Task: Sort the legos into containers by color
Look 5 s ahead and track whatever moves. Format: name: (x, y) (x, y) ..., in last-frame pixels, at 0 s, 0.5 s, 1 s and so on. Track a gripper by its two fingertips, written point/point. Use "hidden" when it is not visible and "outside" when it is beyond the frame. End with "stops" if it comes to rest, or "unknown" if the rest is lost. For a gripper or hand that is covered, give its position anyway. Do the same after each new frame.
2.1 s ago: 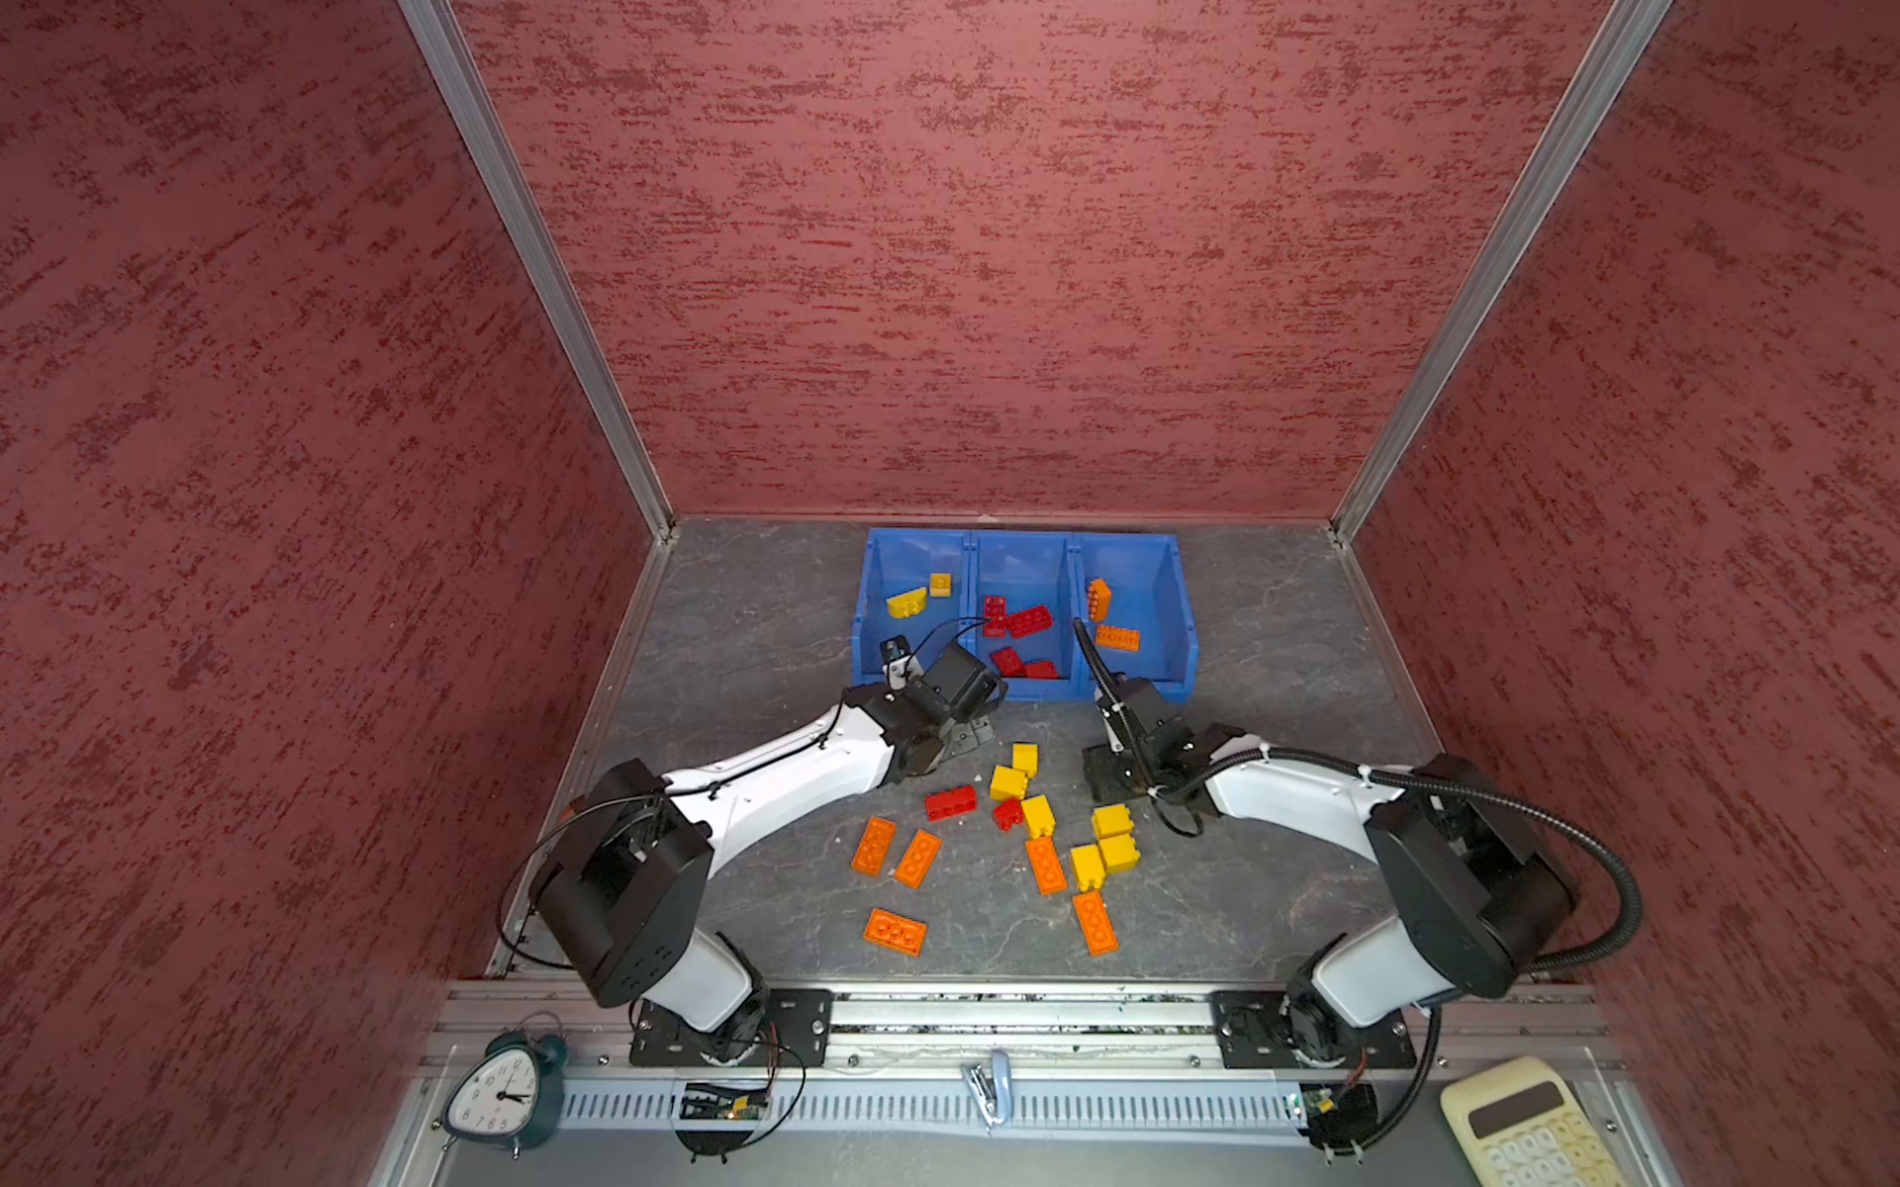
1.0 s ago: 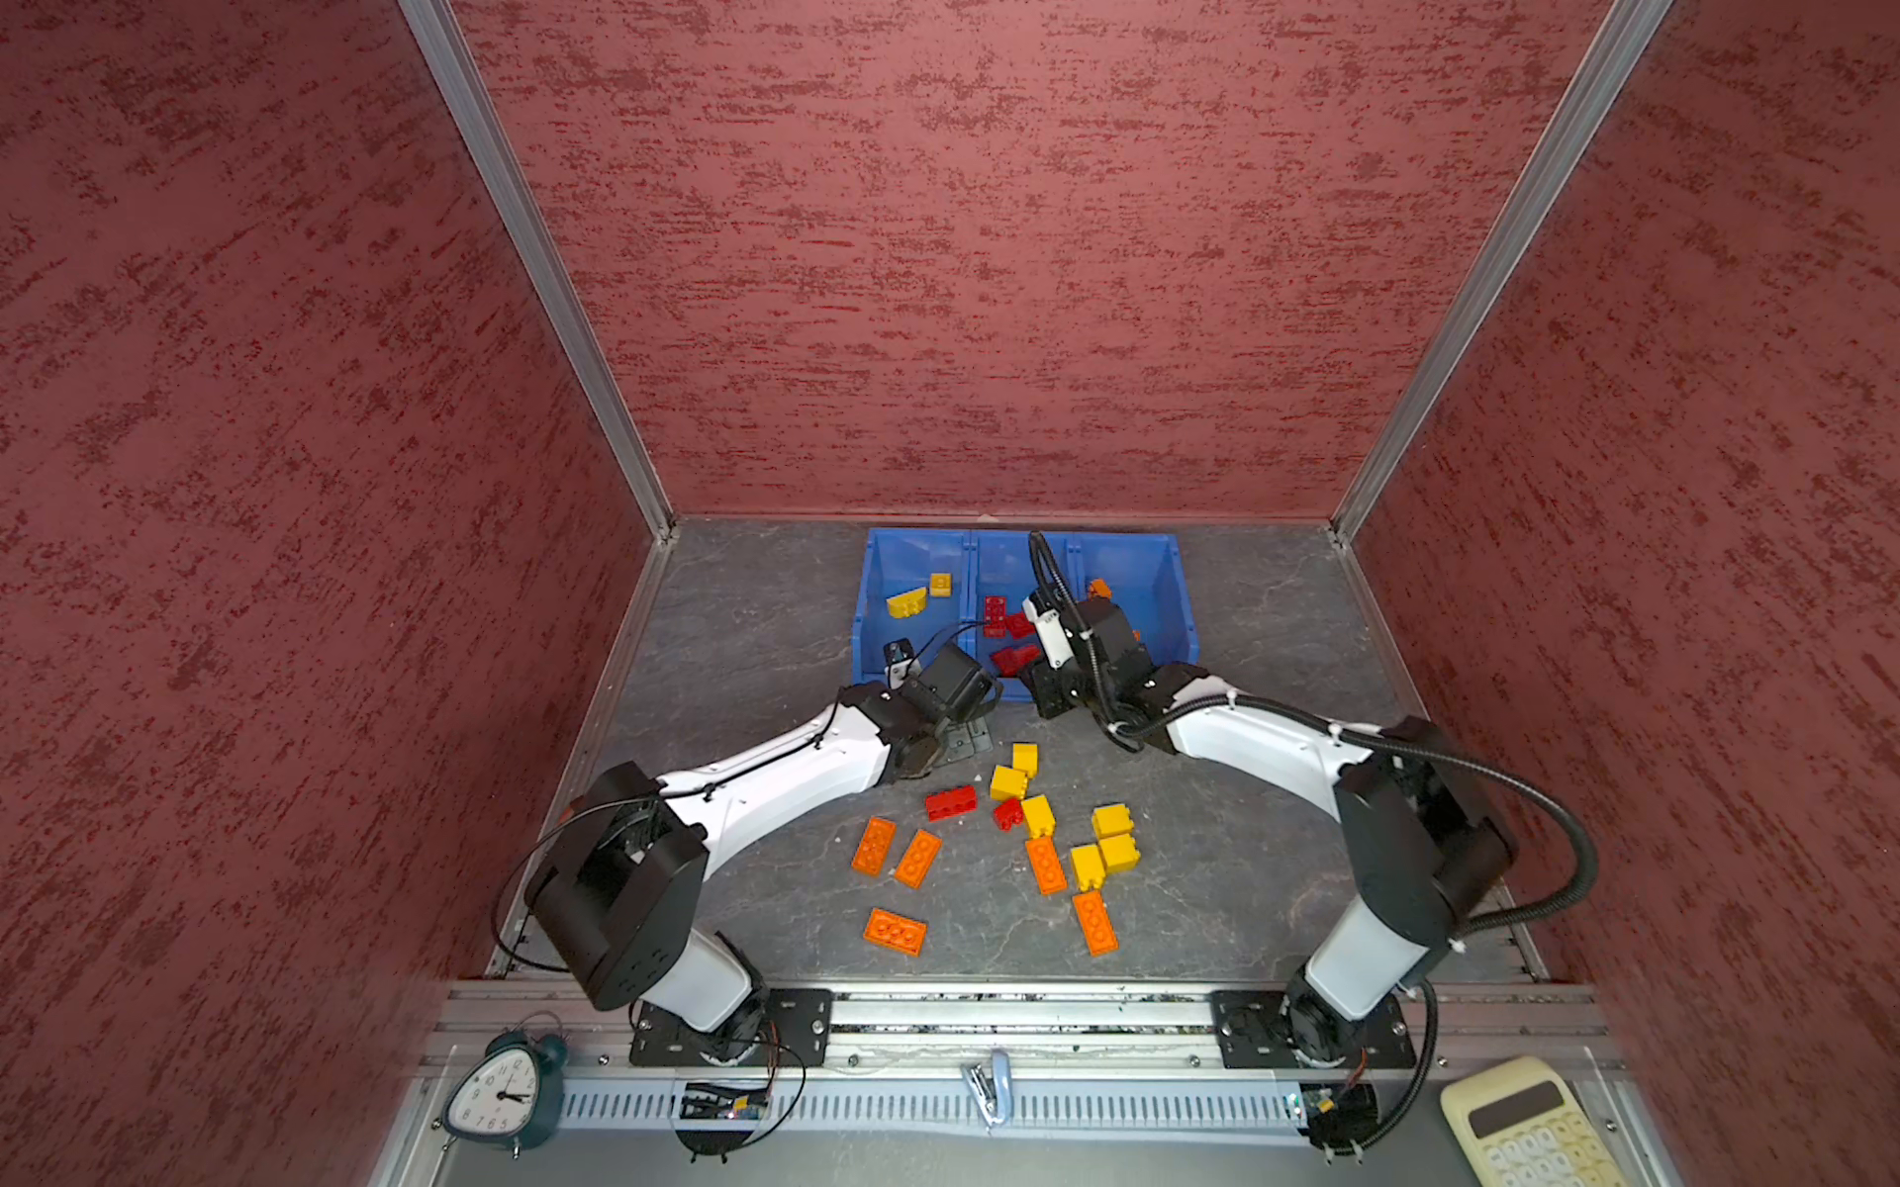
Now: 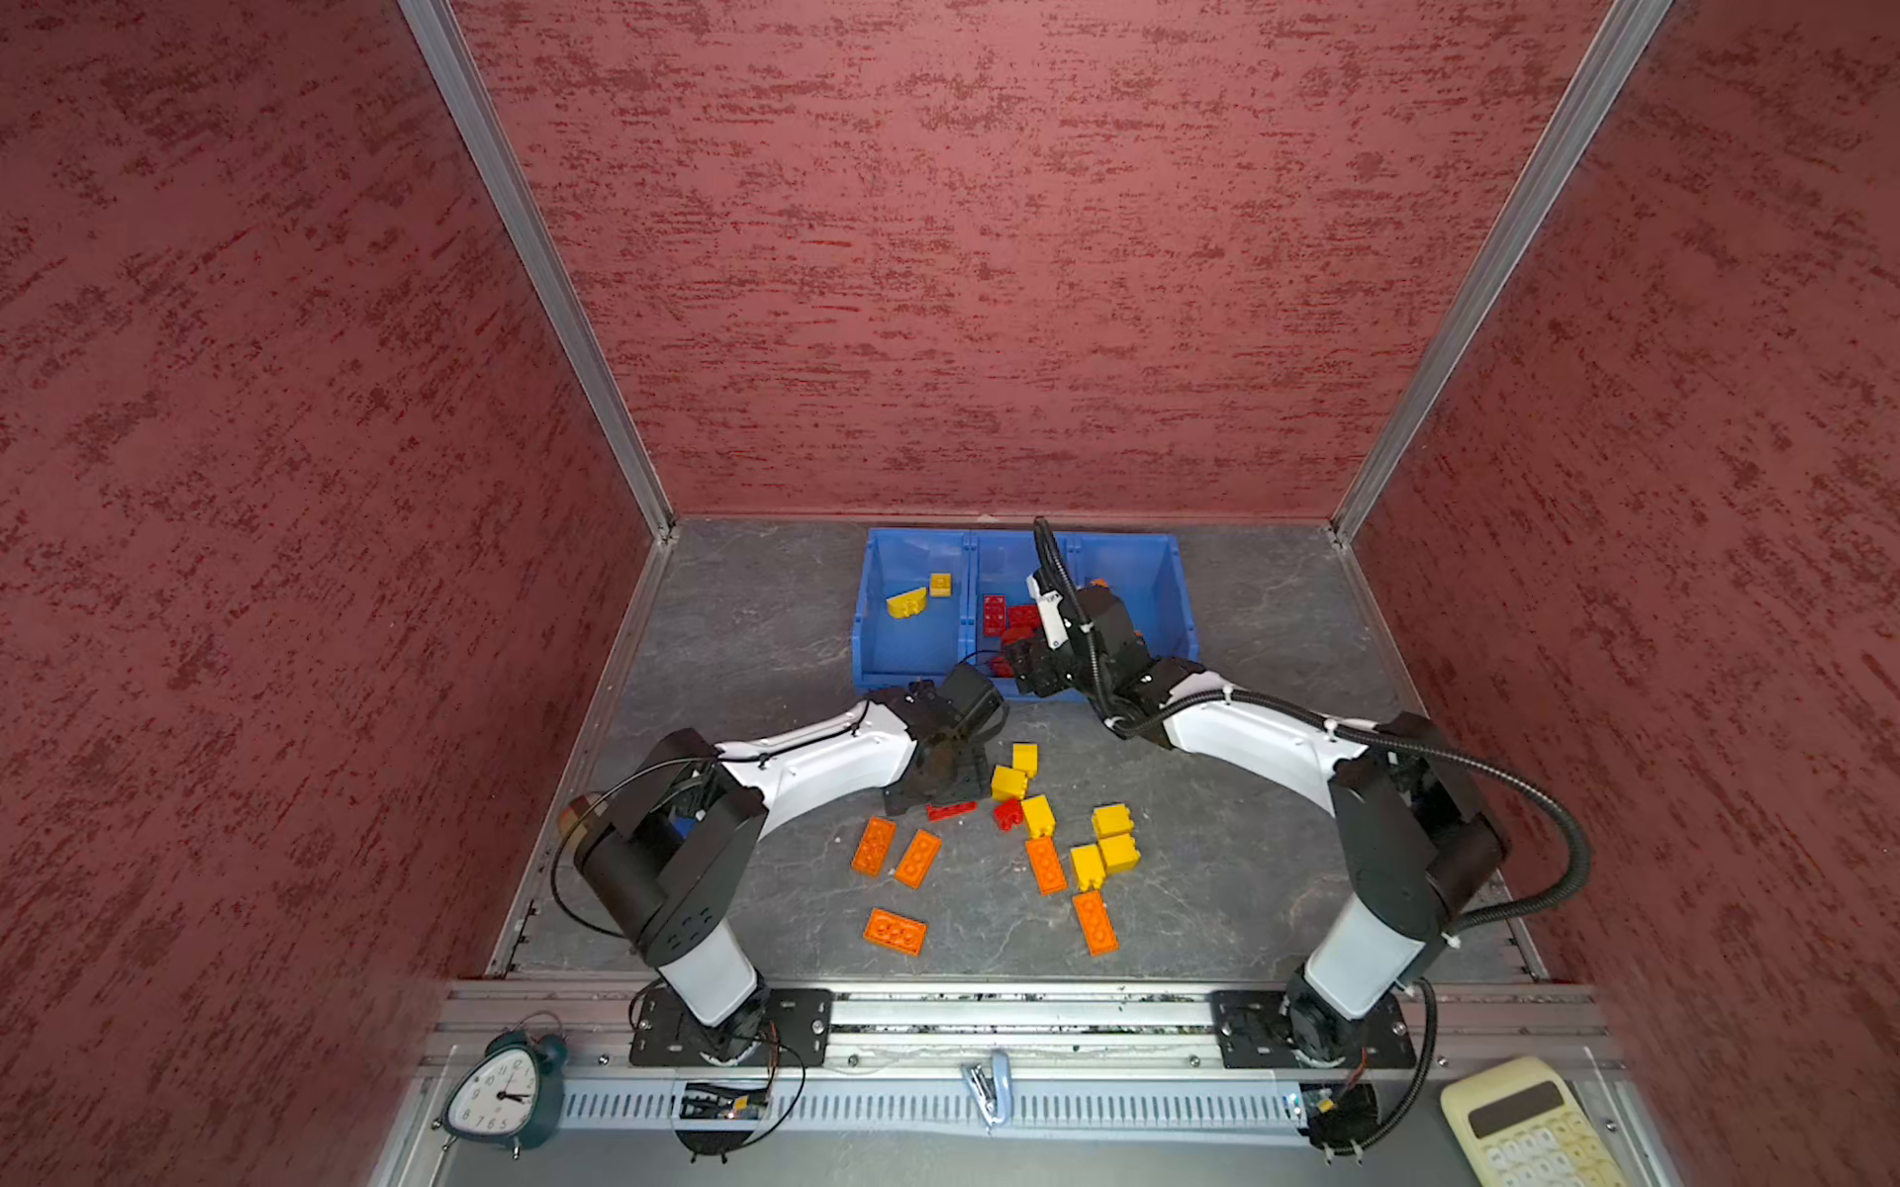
long red brick: (950, 804) (947, 807) hidden hidden hidden hidden hidden hidden hidden (1009, 647) (1009, 647)
small yellow brick: (1024, 760) (1024, 760) (1024, 760) (1024, 760) (1024, 760) (1024, 761) (1024, 763) hidden hidden hidden (932, 650)
robot's left gripper: (914, 797)/(974, 787) (924, 811)/(980, 806) (921, 799)/(968, 796) (988, 647)/(1035, 647) (995, 615)/(1055, 620) (982, 681)/(1045, 691) (1007, 734)/(1045, 740) (1007, 750)/(1038, 756) (992, 748)/(1014, 752) (906, 613)/(927, 611) (909, 612)/(945, 608)
robot's right gripper: (1007, 649)/(1059, 630) (1028, 687)/(1089, 665) (1062, 716)/(1127, 702) (1071, 718)/(1135, 717) (1093, 726)/(1158, 732) (1099, 725)/(1165, 733) (1098, 727)/(1164, 735) (1097, 728)/(1163, 735) (1088, 732)/(1153, 734) stops

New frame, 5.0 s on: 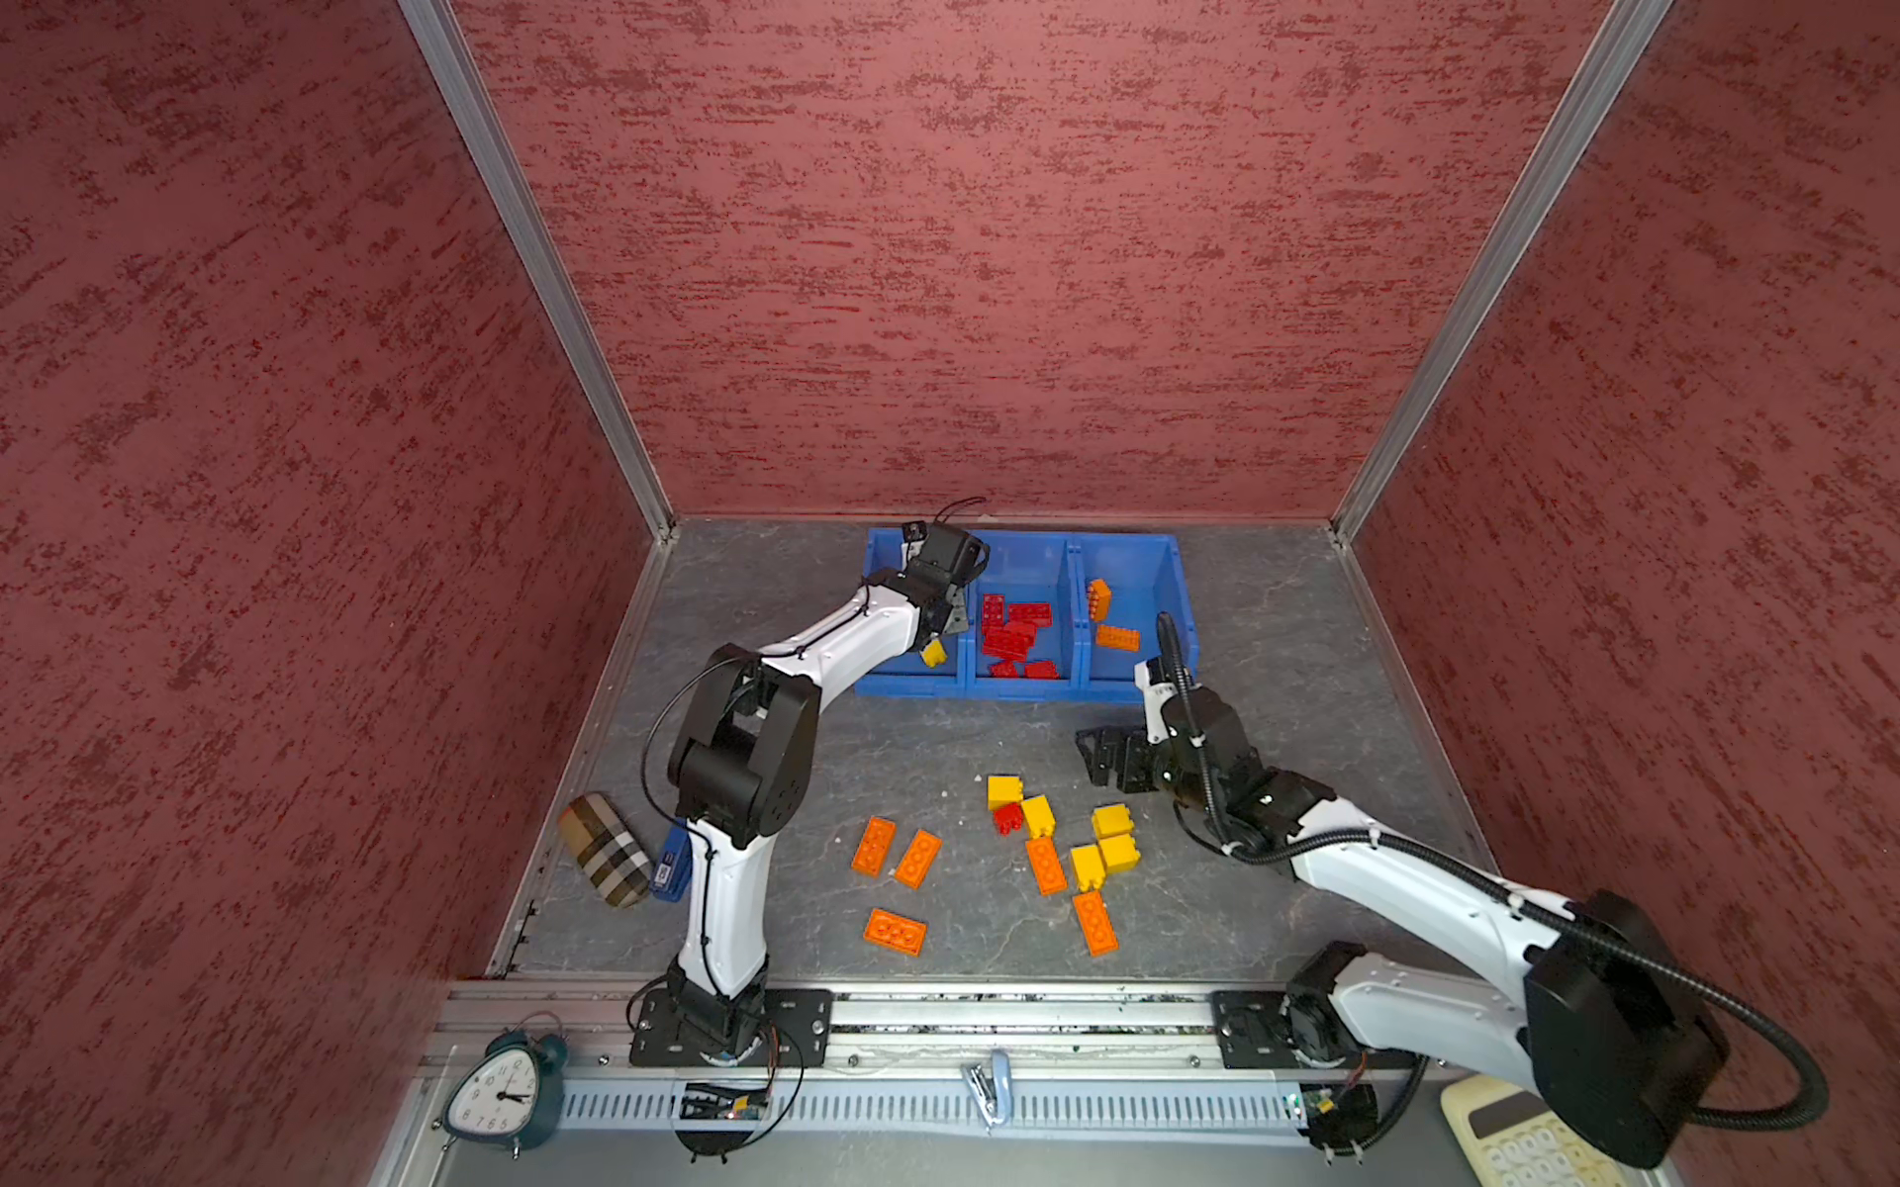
yellow brick: (1003, 789) (1003, 789) (1003, 791) (1002, 794) (1001, 795) hidden hidden (947, 629) hidden hidden hidden
robot's left gripper: (909, 612)/(945, 608) (930, 648)/(1001, 647) (974, 751)/(1037, 757) (988, 788)/(1028, 793) (981, 772)/(1011, 777) (921, 643)/(953, 643) (908, 587)/(950, 582) (894, 595)/(962, 583) (889, 613)/(957, 596) (890, 620)/(958, 603) (903, 618)/(973, 601)
robot's right gripper: (1080, 736)/(1143, 733) (1080, 742)/(1143, 739) (1078, 749)/(1140, 747) (1078, 749)/(1141, 746) (1081, 759)/(1144, 755) (1115, 810)/(1179, 816) (1104, 900)/(1163, 901) (1071, 925)/(1131, 910) (1074, 933)/(1117, 916) (1076, 928)/(1097, 914) (1082, 704)/(1104, 700)

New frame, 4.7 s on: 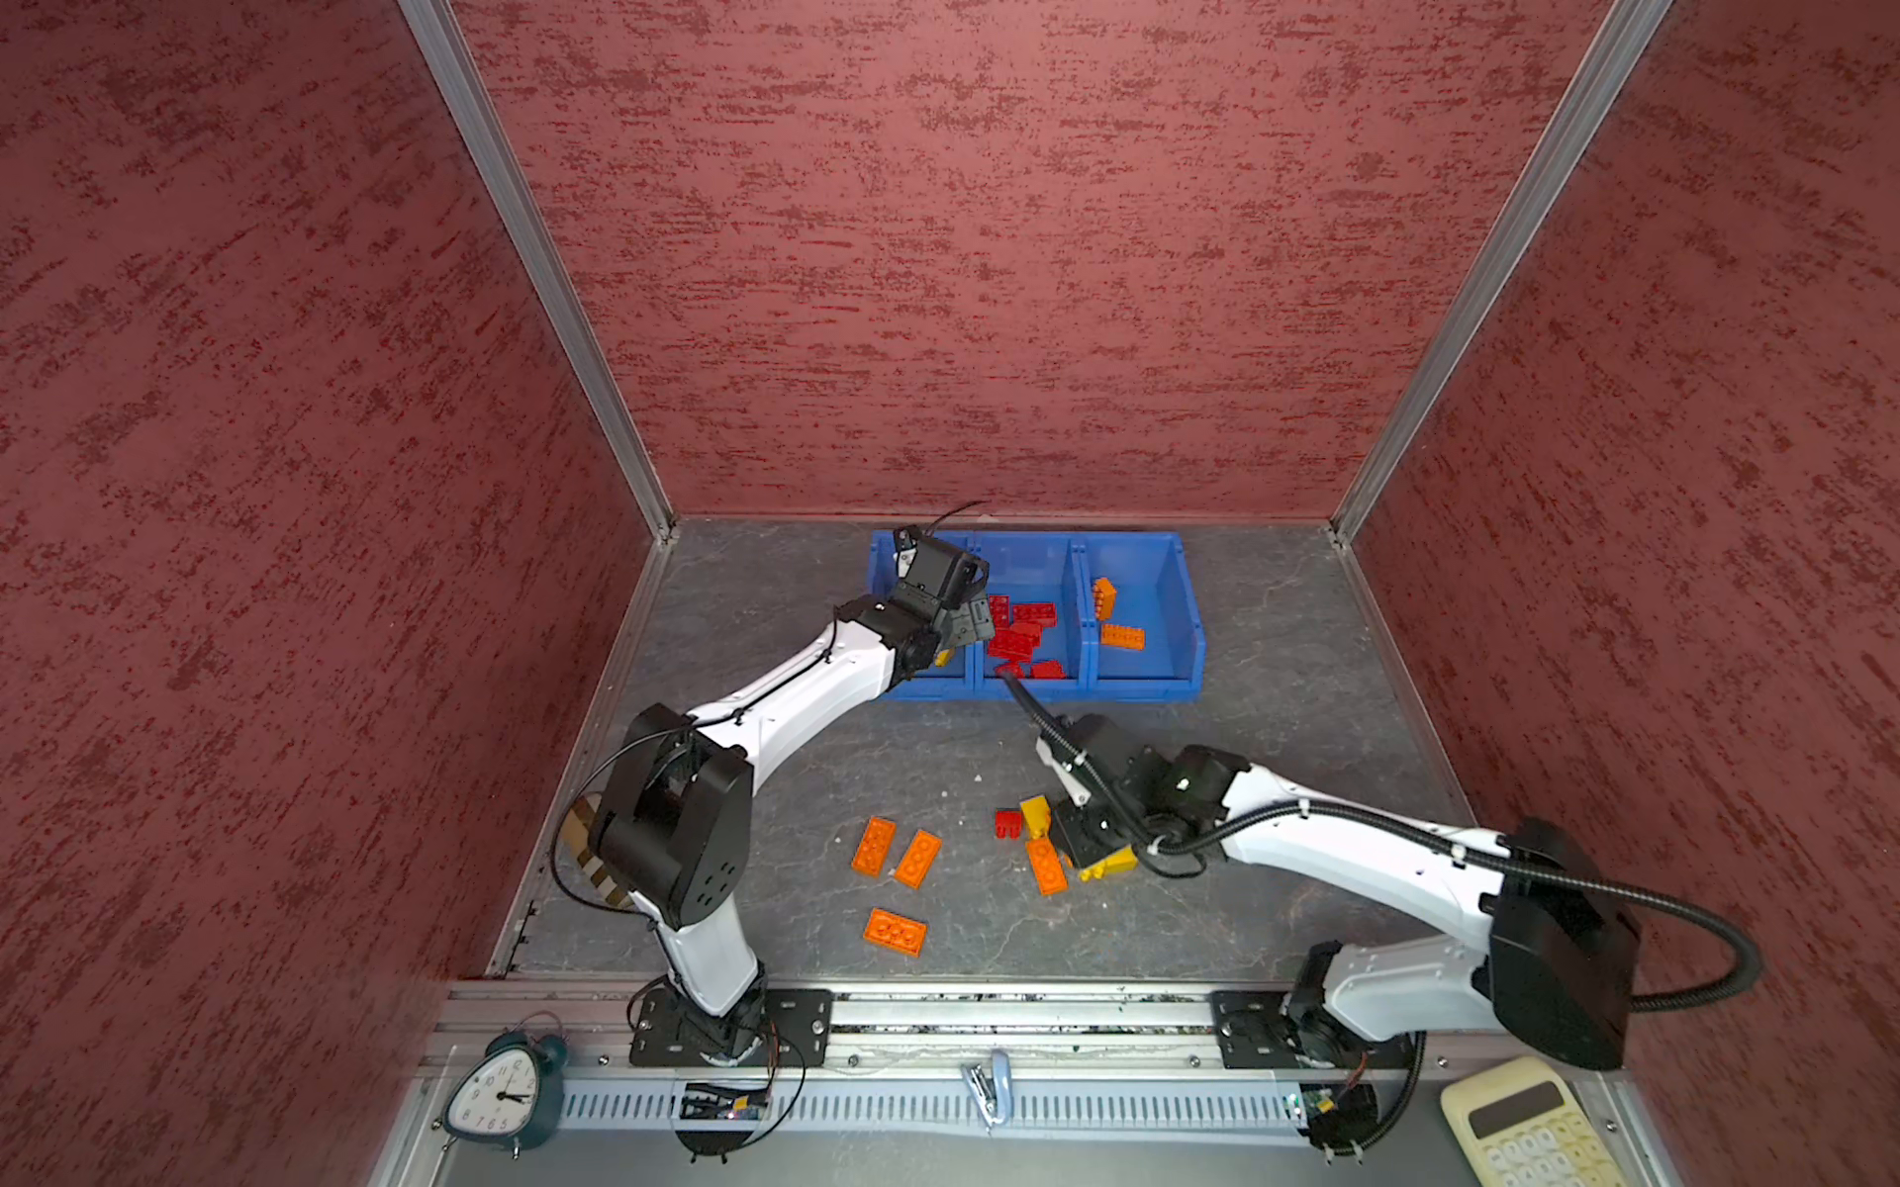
orange brick: (873, 846) (873, 846) (873, 846) (873, 846) (873, 846) (882, 846) (911, 795) hidden (1137, 662) hidden (1125, 662)
robot's left gripper: (905, 622)/(973, 606) (890, 619)/(960, 599) (860, 662)/(932, 642) (826, 794)/(900, 783) (839, 856)/(893, 850) (871, 845)/(897, 843) (900, 784)/(924, 784) (1078, 639)/(1100, 641) (1125, 607)/(1174, 613) (1047, 654)/(1117, 669) (966, 704)/(1036, 709)
robot's right gripper: (1054, 837)/(1075, 826) (1135, 625)/(1157, 627) (1125, 575)/(1159, 578) (1122, 574)/(1186, 583) (1120, 575)/(1183, 586) (1120, 575)/(1182, 586) (1129, 581)/(1193, 591) (1202, 601)/(1264, 624) (1222, 608)/(1289, 633) (1181, 656)/(1246, 674) (1067, 771)/(1124, 759)

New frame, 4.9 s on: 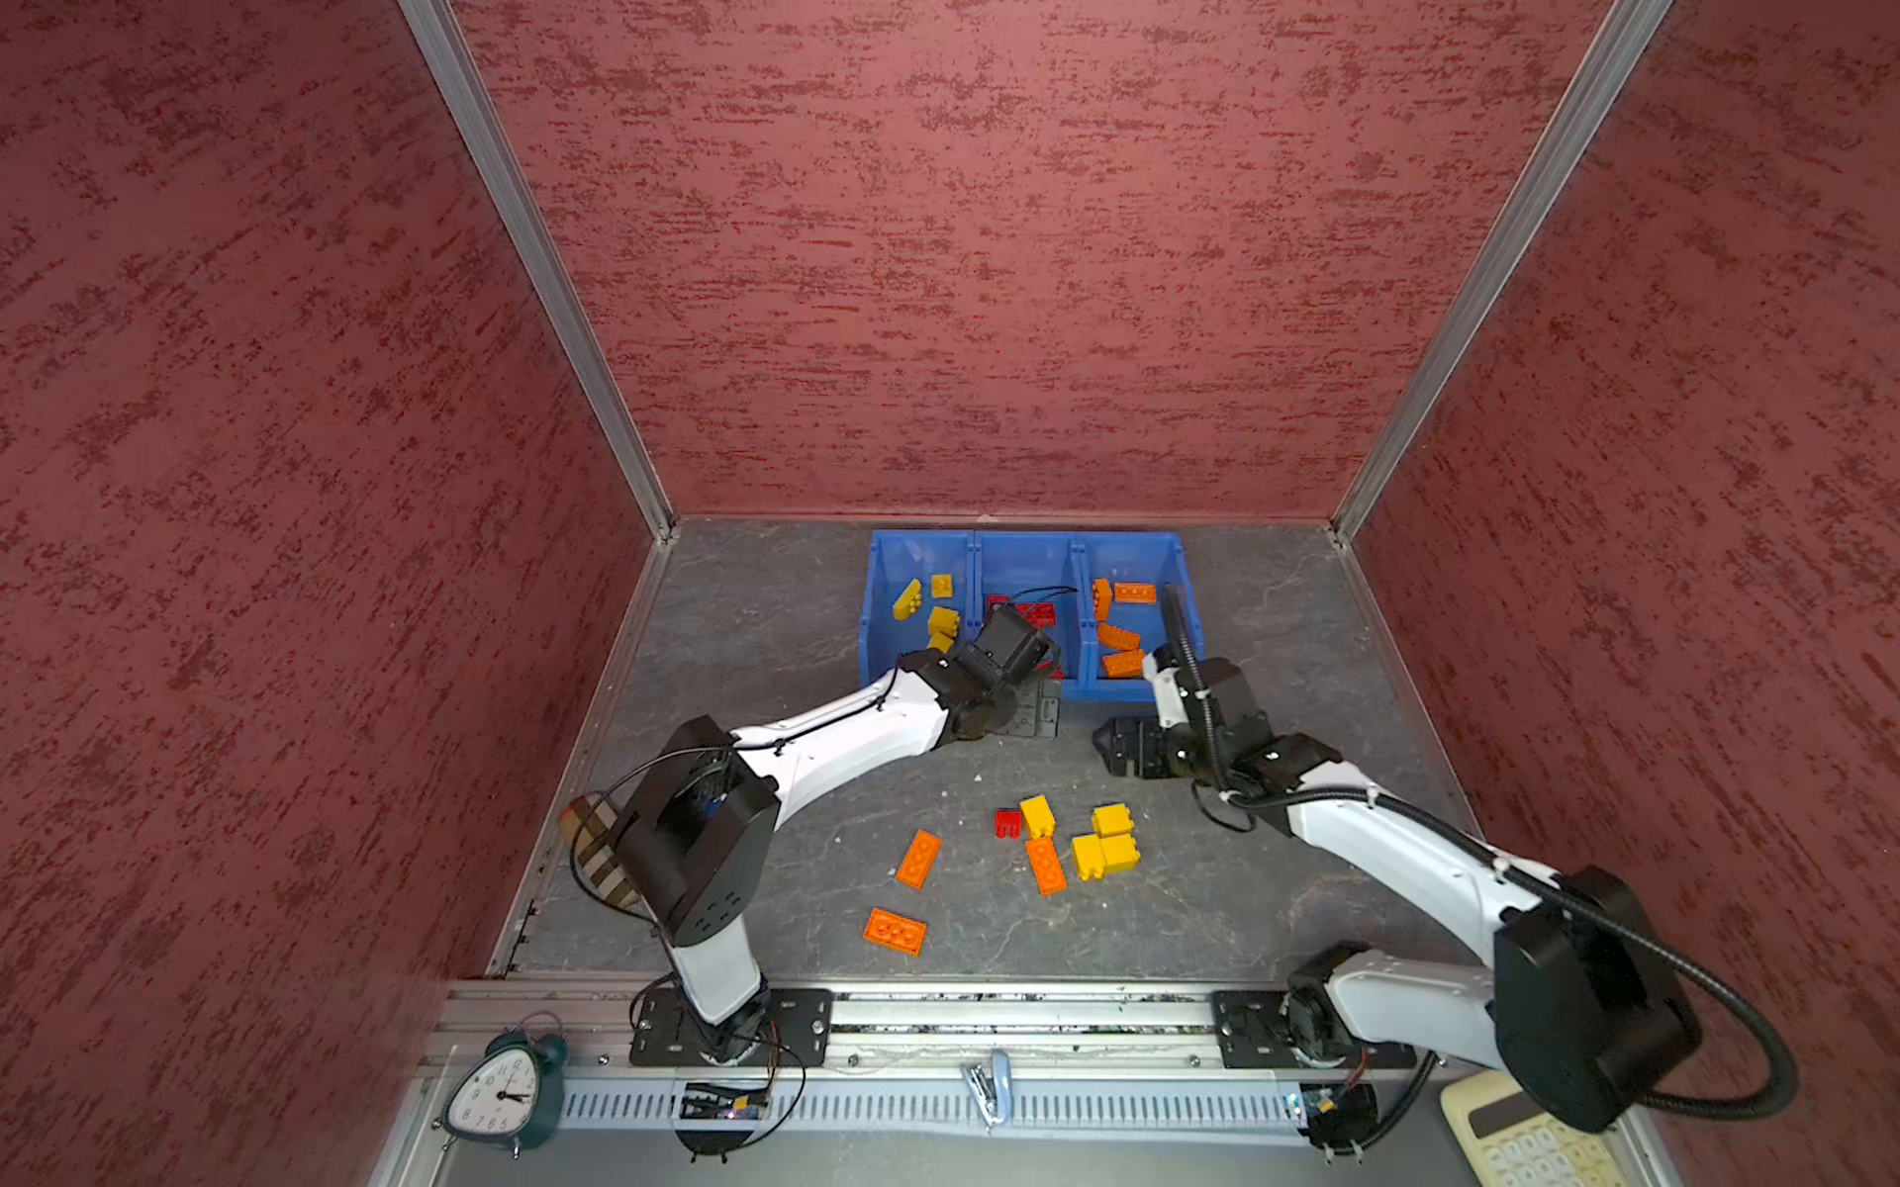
small red brick: (1006, 822) (1006, 822) (1006, 822) (956, 864) (935, 881) stops
yellow brick: (1036, 813) (1036, 815) hidden (1042, 807) hidden hidden hidden (906, 641) hidden hidden hidden
robot's left gripper: (978, 700)/(1048, 708) (987, 739)/(1049, 760) (1032, 788)/(1064, 823) (1030, 804)/(1051, 829) (996, 717)/(1020, 727) (912, 601)/(939, 600) (901, 605)/(933, 604) (906, 608)/(968, 604) (869, 640)/(941, 623) (842, 661)/(912, 635) (837, 667)/(906, 639)
robot's right gripper: (1094, 739)/(1155, 736) (1075, 771)/(1140, 763) (1147, 749)/(1216, 766) (1145, 754)/(1215, 772) (1140, 753)/(1209, 769) (1130, 746)/(1199, 759) (1132, 740)/(1201, 754) (1090, 772)/(1153, 765) (1025, 857)/(1067, 827) (1026, 878)/(1056, 851) (1042, 855)/(1058, 838)

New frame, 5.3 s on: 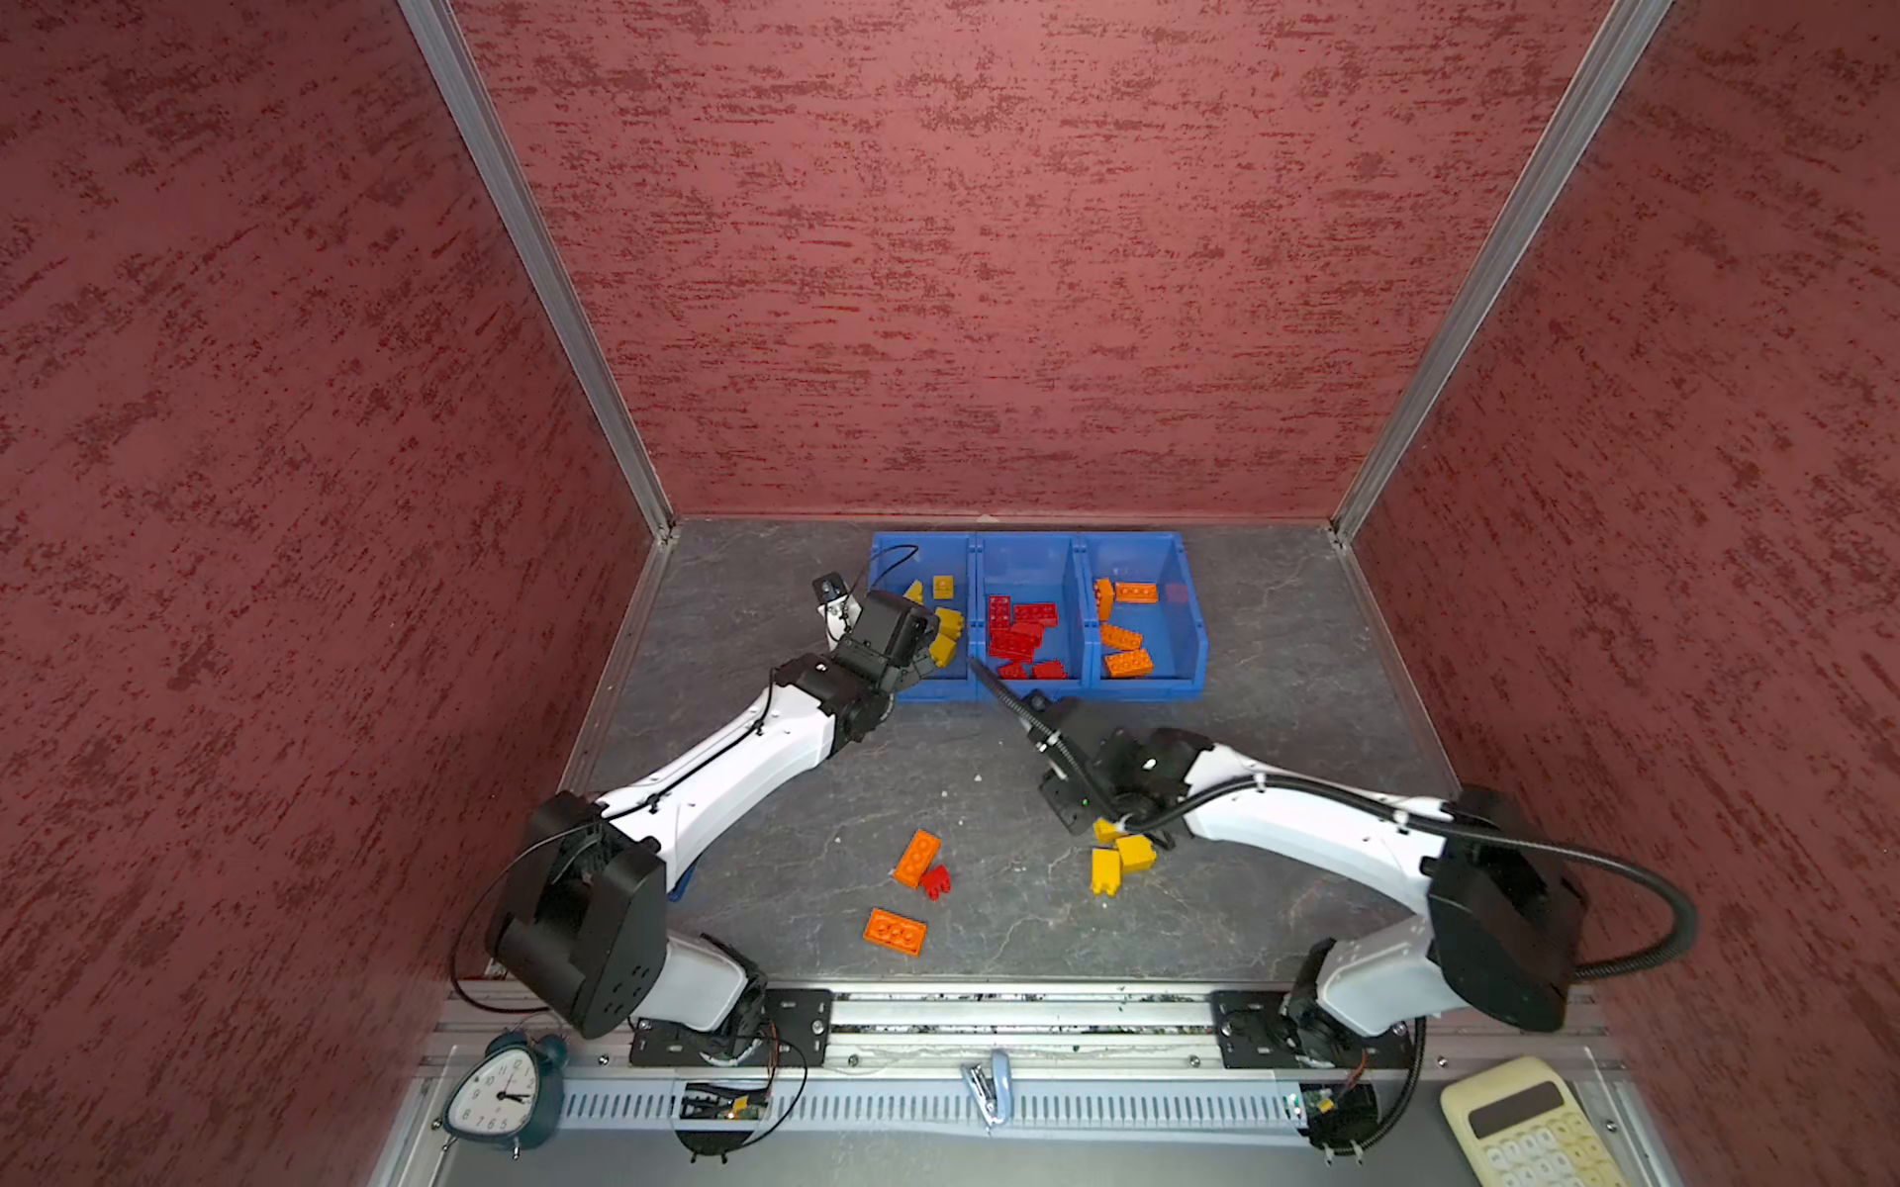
orange brick: (917, 858) (917, 858) (917, 858) (916, 859) (915, 861) (933, 821) (964, 754) hidden hidden (1149, 647) (1149, 647)
robot's left gripper: (835, 669)/(904, 641) (840, 674)/(909, 647) (829, 724)/(900, 696) (872, 812)/(944, 811) (905, 849)/(950, 859) (909, 850)/(936, 856) (929, 774)/(952, 779) (1072, 609)/(1094, 613) (1136, 593)/(1156, 598) (1143, 610)/(1193, 619) (1109, 624)/(1178, 641)
robot's right gripper: (1060, 784)/(1078, 768) (1137, 626)/(1159, 624) (1118, 584)/(1157, 582) (1109, 580)/(1176, 579) (1109, 578)/(1176, 578) (1110, 579)/(1177, 579) (1119, 583)/(1186, 587) (1159, 573)/(1226, 592) (1221, 589)/(1284, 622) (1222, 591)/(1285, 623) (1195, 623)/(1256, 652)

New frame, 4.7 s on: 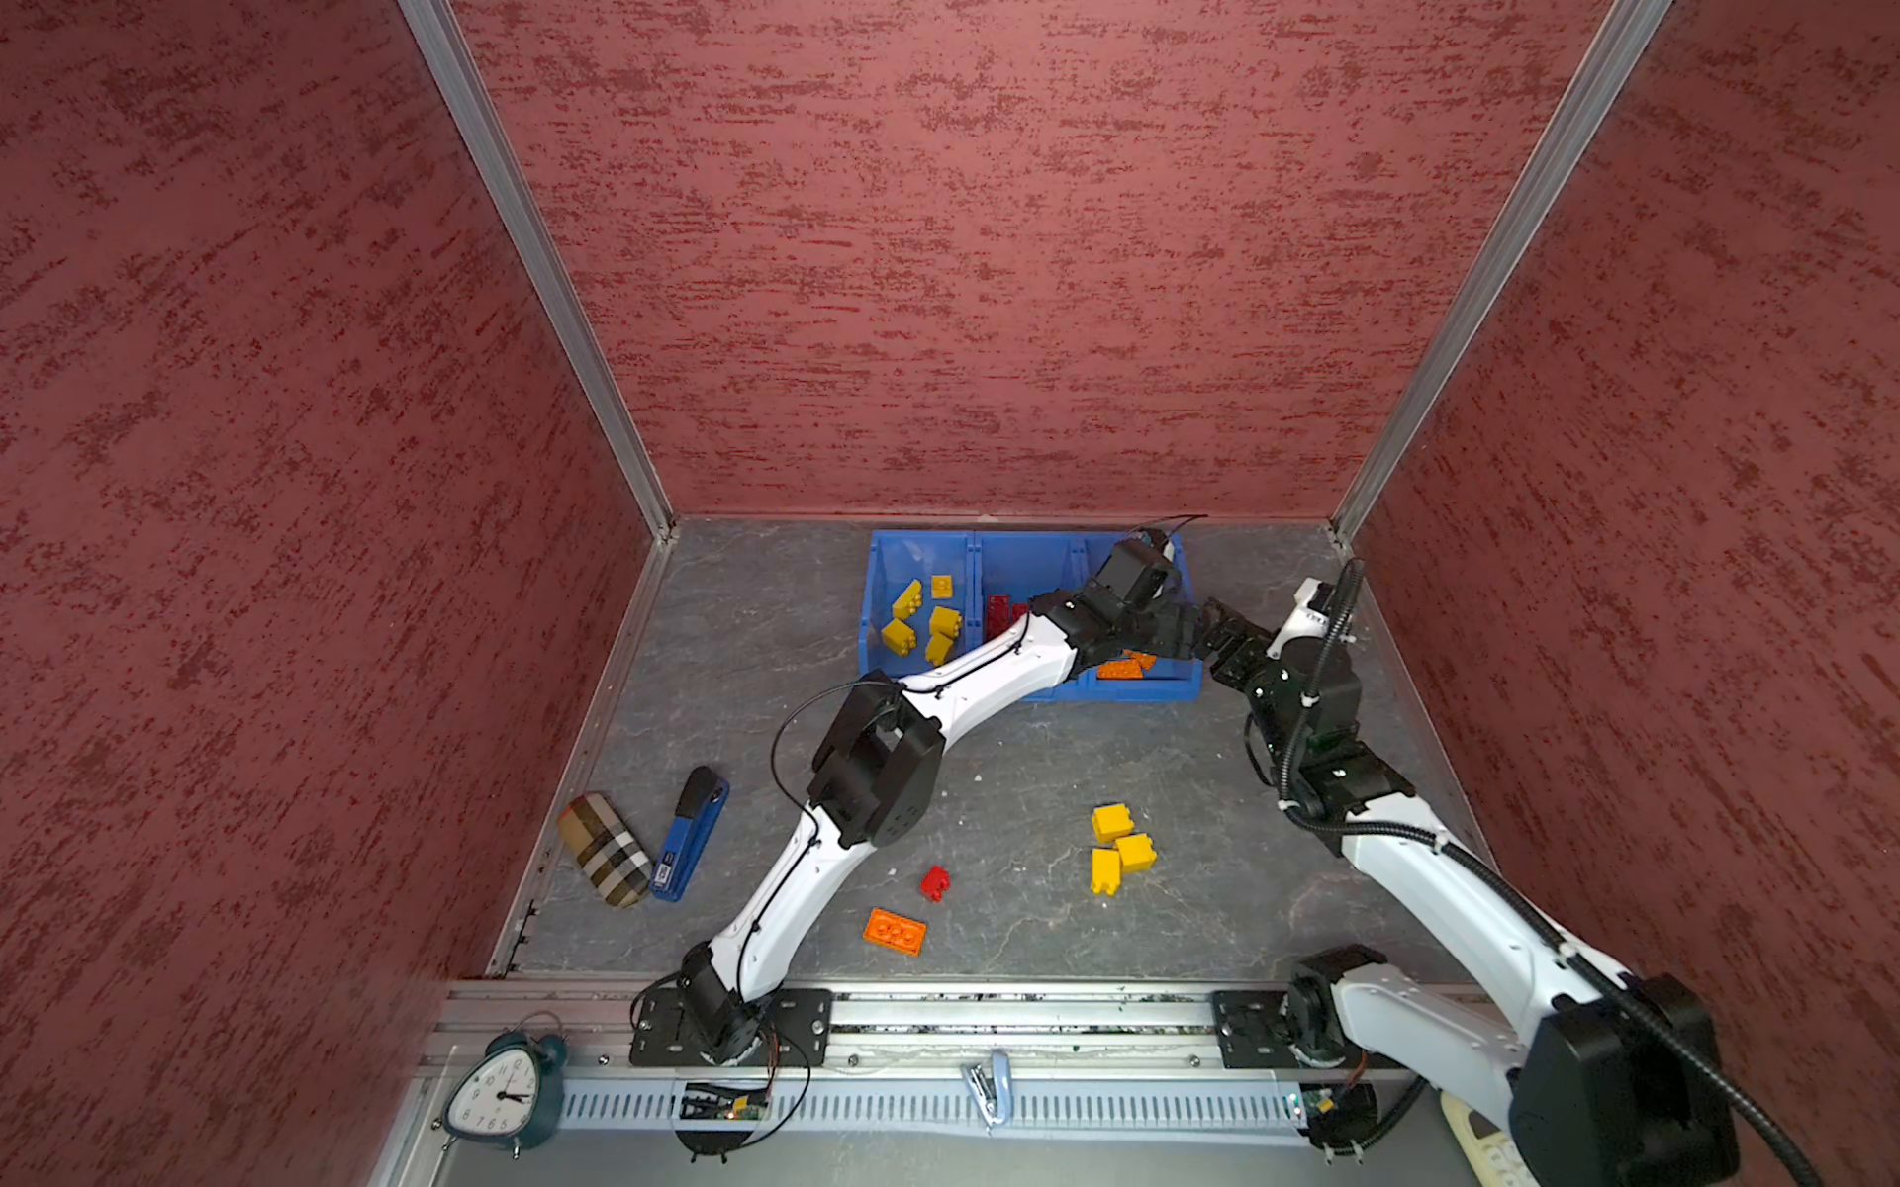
small red brick: (935, 881) (935, 881) (935, 882) (935, 883) (935, 884) (958, 795) hidden hidden (1042, 593) stops
robot's left gripper: (1145, 615)/(1202, 627) (1046, 664)/(1116, 680) (854, 688)/(923, 662) (756, 734)/(820, 689) (750, 752)/(811, 704) (773, 752)/(834, 707) (832, 719)/(897, 687) (862, 718)/(931, 697) (960, 749)/(1028, 768) (1075, 804)/(1124, 862) (1073, 828)/(1106, 875)
robot's right gripper: (1211, 602)/(1274, 633) (1158, 658)/(1217, 682) (979, 808)/(1010, 763) (954, 899)/(931, 841) (946, 894)/(929, 863) (958, 846)/(953, 825) (1002, 666)/(1013, 651) (1011, 629)/(1045, 602) (1052, 603)/(1122, 579) (1175, 598)/(1243, 623) (1197, 620)/(1262, 651)

